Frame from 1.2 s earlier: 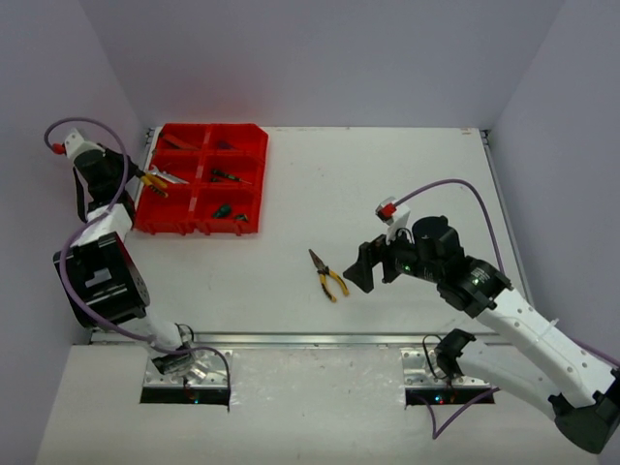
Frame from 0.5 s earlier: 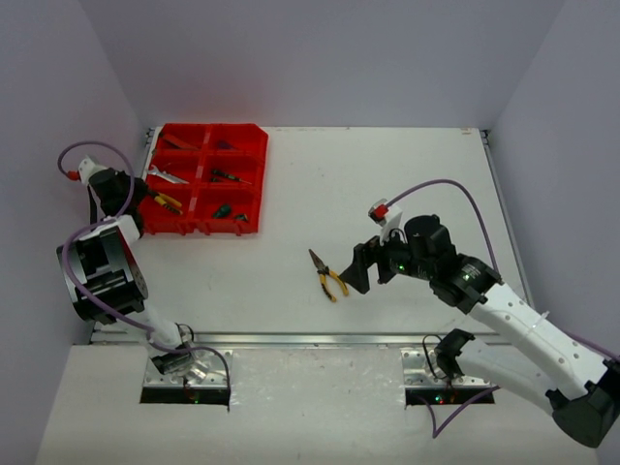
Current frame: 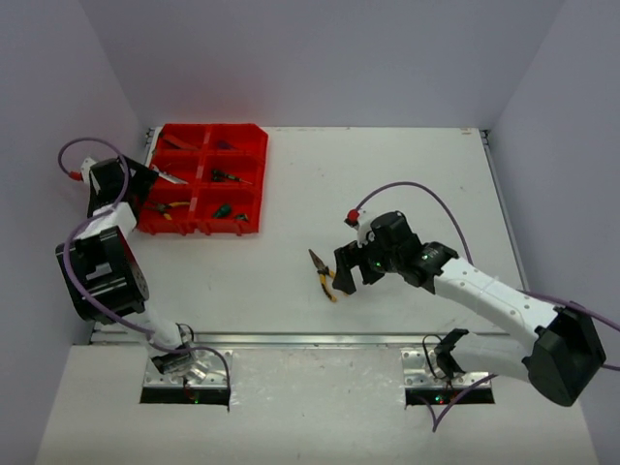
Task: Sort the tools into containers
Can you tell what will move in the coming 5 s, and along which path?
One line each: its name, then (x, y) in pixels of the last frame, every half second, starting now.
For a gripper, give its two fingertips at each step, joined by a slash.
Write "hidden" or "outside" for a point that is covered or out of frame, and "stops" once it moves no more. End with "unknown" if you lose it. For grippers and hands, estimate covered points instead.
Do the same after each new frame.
yellow-handled long-nose pliers: (327, 275) (327, 275) (324, 268) (319, 259) (305, 261) (302, 258) (222, 203) (154, 193) (156, 200) (166, 204) hidden
robot's left gripper: (135, 201)/(152, 175) (120, 175)/(139, 146) (199, 224)/(221, 210) (232, 241)/(248, 233) (282, 244)/(292, 243) (299, 232)/(300, 232) (218, 179)/(219, 178) (123, 181)/(123, 180) (130, 175)/(130, 174) (134, 178)/(144, 165) (168, 167)/(197, 149)
robot's right gripper: (333, 284)/(357, 269) (338, 284)/(354, 273) (337, 283)/(339, 282) (335, 273)/(335, 273) (316, 270)/(316, 270) (313, 267)/(313, 267) (321, 256)/(350, 238) (346, 281)/(373, 260) (346, 287)/(371, 264) (346, 287)/(371, 264) (366, 249)/(401, 234)

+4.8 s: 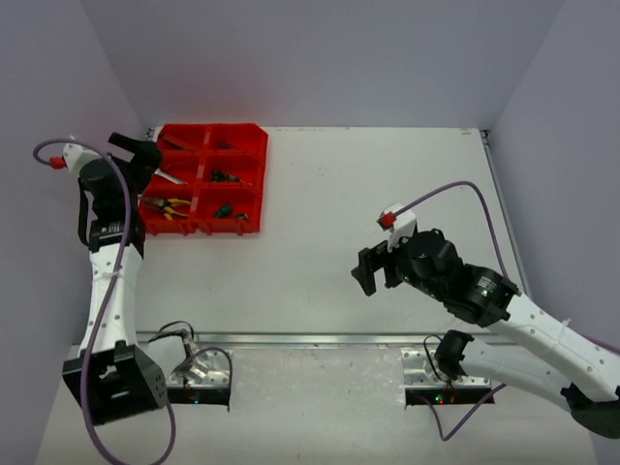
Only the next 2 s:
robot's left gripper: (133, 171)/(154, 145) (183, 213)/(218, 203) (160, 224)/(196, 213) (156, 229)/(193, 217) (161, 230)/(199, 221)
robot's right gripper: (353, 270)/(383, 251) (397, 232)/(438, 220) (416, 260)/(456, 251) stops

